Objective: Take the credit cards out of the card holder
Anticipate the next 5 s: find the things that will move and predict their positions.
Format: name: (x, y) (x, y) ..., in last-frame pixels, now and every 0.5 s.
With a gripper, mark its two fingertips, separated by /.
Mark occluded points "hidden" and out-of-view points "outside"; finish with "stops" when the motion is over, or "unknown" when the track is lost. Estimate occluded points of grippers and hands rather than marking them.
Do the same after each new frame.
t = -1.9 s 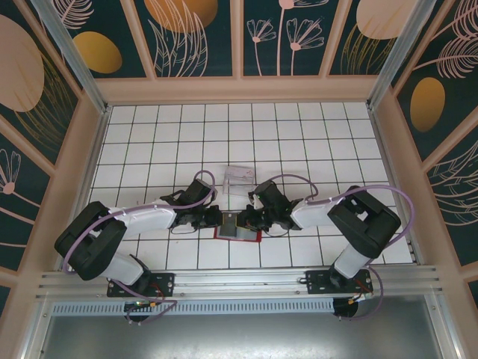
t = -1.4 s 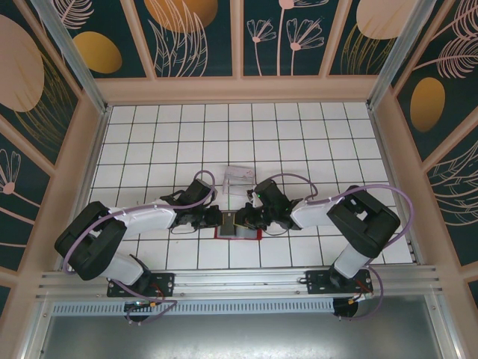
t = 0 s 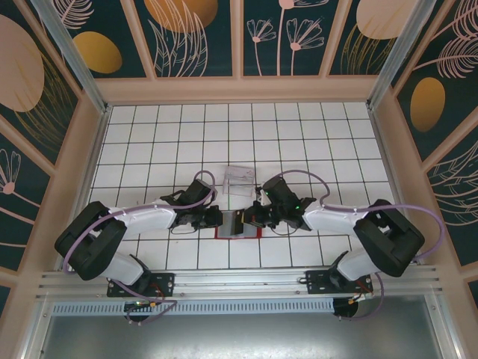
black credit card: (238, 222) (238, 206) (239, 190) (240, 180) (240, 178) (243, 184) stops
robot's left gripper: (219, 221)/(222, 221) (216, 223)/(219, 223) (214, 222)/(218, 222) (213, 222)/(217, 221) (211, 224)/(215, 223) stops
robot's right gripper: (242, 220)/(242, 220) (245, 209)/(246, 209) (243, 178)/(243, 178) (242, 177)/(242, 177) (241, 175)/(241, 175) (243, 181)/(243, 181) (241, 184)/(241, 180) (239, 180)/(240, 172) (237, 187)/(238, 175) (236, 182)/(237, 169) (237, 189)/(239, 175)

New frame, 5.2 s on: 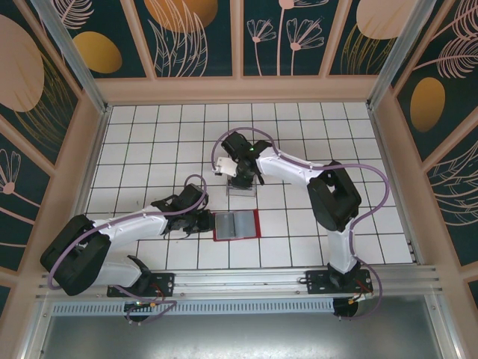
robot's left gripper: (209, 225)/(213, 224) (209, 225)/(213, 224) (207, 221)/(211, 220) (197, 208)/(202, 206) (195, 203)/(200, 201) (195, 202)/(200, 201) (195, 202)/(200, 201) (197, 202)/(201, 200) (209, 213)/(212, 212) (215, 222)/(218, 221) (217, 222)/(220, 222)
robot's right gripper: (238, 183)/(239, 174) (239, 175)/(241, 166) (234, 168)/(240, 159) (221, 192)/(228, 190) (217, 220)/(227, 217) (215, 226)/(227, 222) (218, 225)/(226, 223) (222, 223)/(222, 223) (224, 217)/(224, 217) (222, 218)/(222, 218) (222, 215)/(228, 215)

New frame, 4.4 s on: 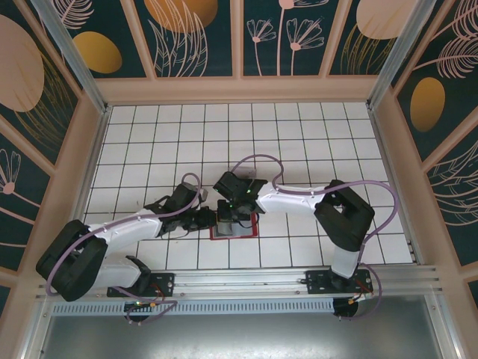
robot's left gripper: (213, 221)/(217, 221) (216, 223)/(219, 222) (223, 220)/(227, 219) (240, 219)/(243, 219) (249, 220)/(253, 220) (248, 221)/(251, 221) (244, 210)/(248, 210) (220, 209)/(224, 208) (213, 217)/(217, 217) stops
robot's right gripper: (222, 218)/(222, 218) (221, 218)/(226, 217) (237, 204)/(244, 204) (249, 202)/(256, 203) (256, 204)/(262, 205) (257, 205)/(263, 206) (253, 205)/(260, 206) (236, 211)/(242, 211) (229, 217)/(234, 218) stops

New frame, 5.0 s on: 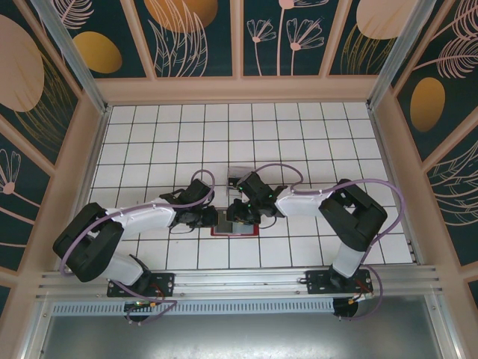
black credit card: (225, 221) (224, 221) (224, 221) (223, 221) (223, 221) (223, 221) (224, 221) (225, 220) (230, 221) (238, 217) (246, 203)
robot's right gripper: (227, 219)/(232, 220) (226, 219)/(232, 220) (225, 220)/(230, 222) (223, 220)/(228, 221) (222, 217)/(226, 219) (224, 218)/(226, 219) (226, 219)/(228, 219) (228, 219)/(229, 219) (232, 220)/(232, 220) (242, 224)/(243, 224) (249, 208)/(249, 208)

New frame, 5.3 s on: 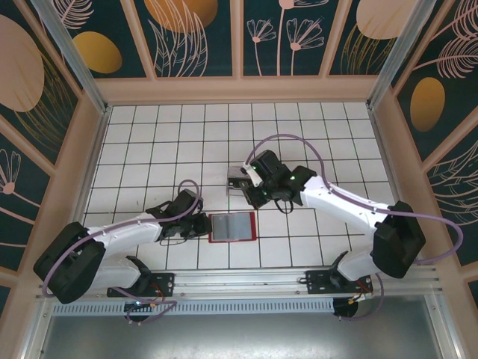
black credit card: (249, 194) (255, 192) (252, 179) (249, 181) (246, 183) (244, 184) hidden hidden hidden (243, 183) (243, 183)
robot's left gripper: (207, 228)/(211, 228) (205, 228)/(209, 227) (204, 227)/(208, 226) (203, 227)/(208, 226) (204, 226)/(208, 225) (204, 226)/(208, 225) (203, 225)/(207, 224) (202, 219)/(207, 217) (191, 209)/(196, 207) (178, 203)/(184, 200) (177, 203)/(183, 200)
robot's right gripper: (249, 194)/(250, 194) (247, 187)/(247, 187) (246, 177)/(246, 177) (246, 181)/(246, 180) (246, 185)/(245, 182) (247, 180)/(246, 174) (243, 179)/(244, 171) (230, 191)/(236, 187) (224, 208)/(231, 206) (217, 225)/(226, 222) (210, 228)/(221, 224)

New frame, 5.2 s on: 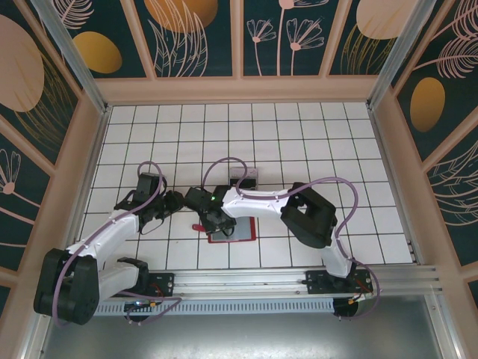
black credit card: hidden hidden hidden (216, 225) (215, 225) (218, 225) (221, 226) (223, 225) (224, 221) stops
robot's left gripper: (177, 203)/(183, 200) (178, 203)/(183, 200) (189, 207)/(193, 205) (202, 213)/(205, 211) (210, 222)/(213, 221) (220, 219)/(223, 218) (235, 225)/(239, 225) (243, 226)/(247, 226) (244, 218)/(248, 218) (234, 206)/(238, 205) (217, 214)/(221, 213)
robot's right gripper: (211, 229)/(221, 225) (215, 227)/(218, 226) (213, 225)/(214, 225) (218, 220)/(218, 220) (218, 220)/(221, 220) (231, 209)/(238, 209) (242, 206)/(250, 207) (247, 205)/(255, 206) (248, 204)/(256, 205) (241, 205)/(249, 206) (231, 211)/(237, 212)

